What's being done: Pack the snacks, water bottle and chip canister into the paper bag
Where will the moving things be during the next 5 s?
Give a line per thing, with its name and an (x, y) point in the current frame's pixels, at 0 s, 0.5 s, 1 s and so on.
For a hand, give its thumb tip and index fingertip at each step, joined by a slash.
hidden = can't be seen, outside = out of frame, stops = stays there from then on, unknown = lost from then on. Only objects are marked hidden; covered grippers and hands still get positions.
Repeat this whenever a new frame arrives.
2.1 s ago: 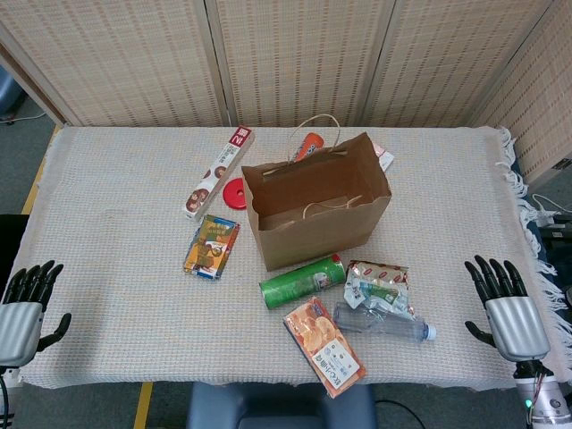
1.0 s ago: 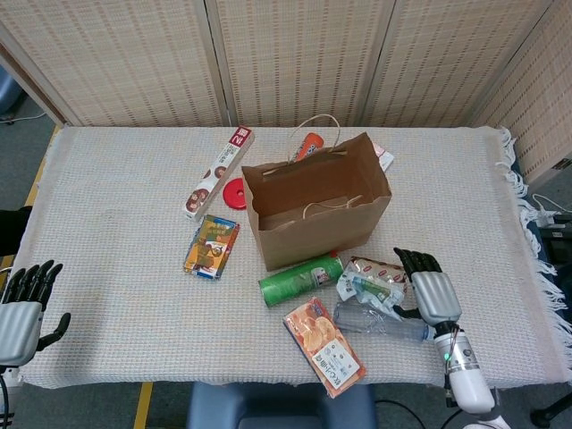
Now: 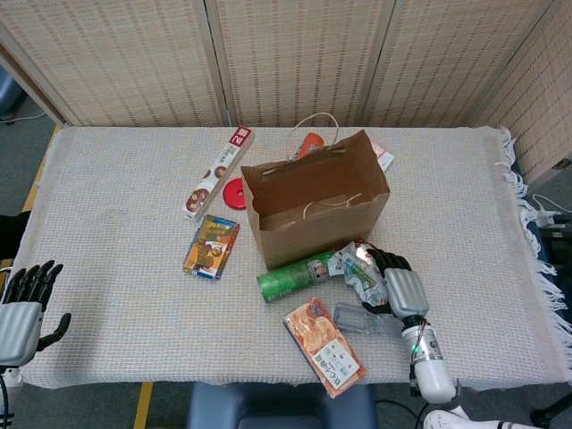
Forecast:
white and green snack pouch: (358, 273) (356, 268) (351, 240) (341, 192) (327, 155) (335, 183) (348, 193) stops
clear plastic water bottle: (382, 324) (382, 323) (382, 323) (382, 323) (382, 323) (382, 323) (382, 323) (382, 323) (382, 323) (386, 326) (390, 307)
right robot hand: (364, 305)/(368, 250) (360, 295)/(365, 255) (356, 267)/(365, 234) (347, 224)/(358, 187) (337, 186)/(345, 150) (341, 193)/(351, 128) (363, 214)/(376, 145) (425, 296)/(423, 232) (396, 335)/(382, 277) (379, 342)/(366, 303) (382, 319)/(377, 285)

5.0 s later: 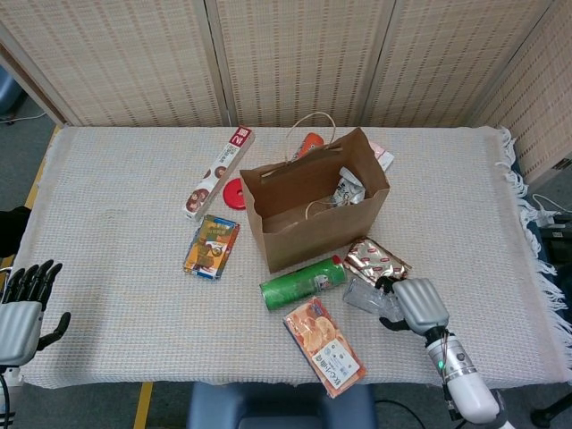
white and green snack pouch: (348, 193) (348, 193) (348, 193) (348, 193) hidden hidden (324, 213) stops
clear plastic water bottle: (390, 307) (367, 228) (345, 156) (328, 142) (308, 139) (302, 157) hidden (293, 224) stops
right robot hand: (382, 319)/(377, 285) (357, 244)/(360, 203) (341, 175)/(344, 133) (322, 159)/(327, 120) (301, 156)/(308, 112) (309, 180)/(317, 117) (363, 215)/(371, 147) (414, 282)/(410, 220) (416, 299)/(414, 244) (400, 294)/(406, 242) (387, 294)/(395, 242)

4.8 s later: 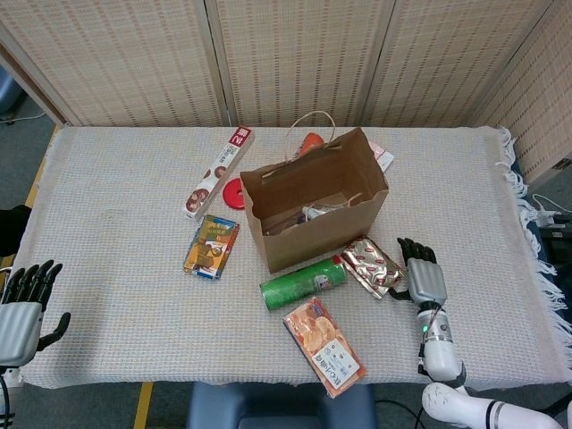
gold and red foil snack packet: (373, 267) (371, 267) (369, 266) (371, 263) (367, 260) (357, 211) (327, 181) (311, 188) (299, 218) (286, 216) (286, 216)
right robot hand: (391, 290)/(399, 240) (382, 298)/(389, 246) (371, 293)/(376, 245) (379, 283)/(382, 252) (378, 283)/(377, 249) (371, 241)/(370, 197) (340, 210)/(342, 167) (328, 209)/(333, 162) (338, 213)/(351, 144) (373, 222)/(382, 150) (378, 286)/(349, 232)

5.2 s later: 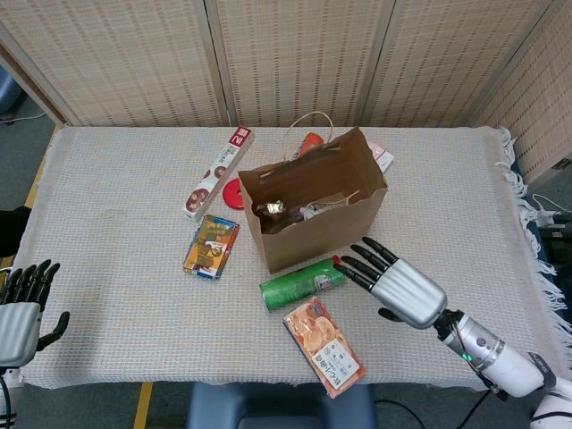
orange and blue biscuit box: (324, 347) (324, 347) (324, 347) (324, 347) (319, 345) (300, 334) (259, 296) (288, 223) (320, 183) (339, 166) (341, 161)
right robot hand: (381, 312)/(335, 265) (309, 340)/(291, 335) (311, 341)/(291, 342) (313, 338)/(293, 352) (309, 329)/(290, 353) (296, 310)/(277, 335) (281, 267)/(241, 266) (322, 202)/(289, 188) (359, 172)/(333, 149) (376, 162)/(354, 135) (372, 158)/(351, 131)

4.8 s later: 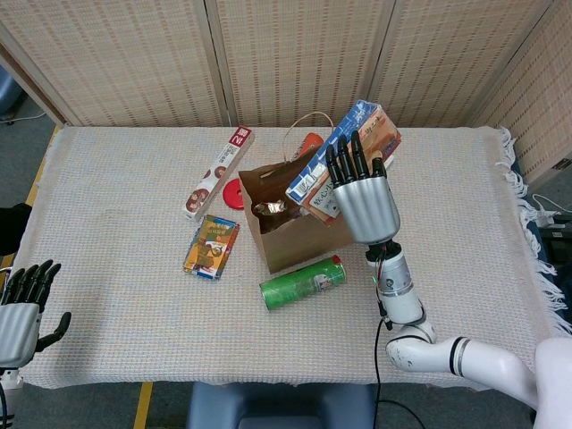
orange and blue biscuit box: (344, 162) (336, 159) (336, 159) (331, 183) (327, 194) stops
green chip canister: (303, 282) (303, 282) (303, 282) (303, 282) (303, 282) (303, 282) (303, 282) (303, 282) (304, 297) (300, 260) (311, 197)
right robot hand: (376, 160)/(356, 132) (365, 155)/(345, 129) (360, 148)/(342, 130) (353, 133)/(334, 127) (341, 195)/(320, 159) (354, 284)/(325, 228) (353, 317)/(321, 265) (320, 314)/(289, 268) (310, 316)/(288, 282) (303, 281)/(289, 241) (308, 219)/(303, 172)

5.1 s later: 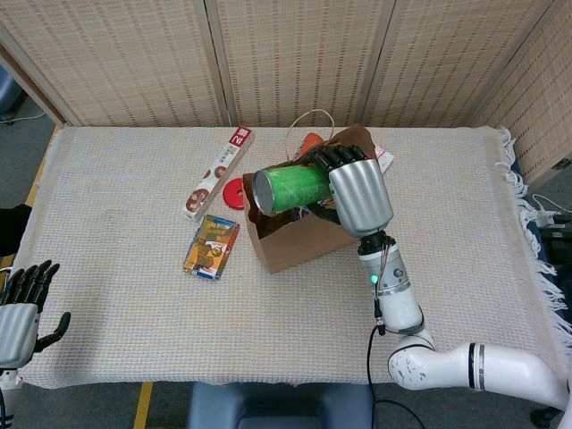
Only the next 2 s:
green chip canister: (314, 183) (322, 174) (314, 179) (296, 180) (296, 181)
right robot hand: (309, 206)/(307, 157) (319, 196)/(310, 146) (323, 206)/(315, 137) (379, 248)/(376, 181) (430, 299)/(427, 237)

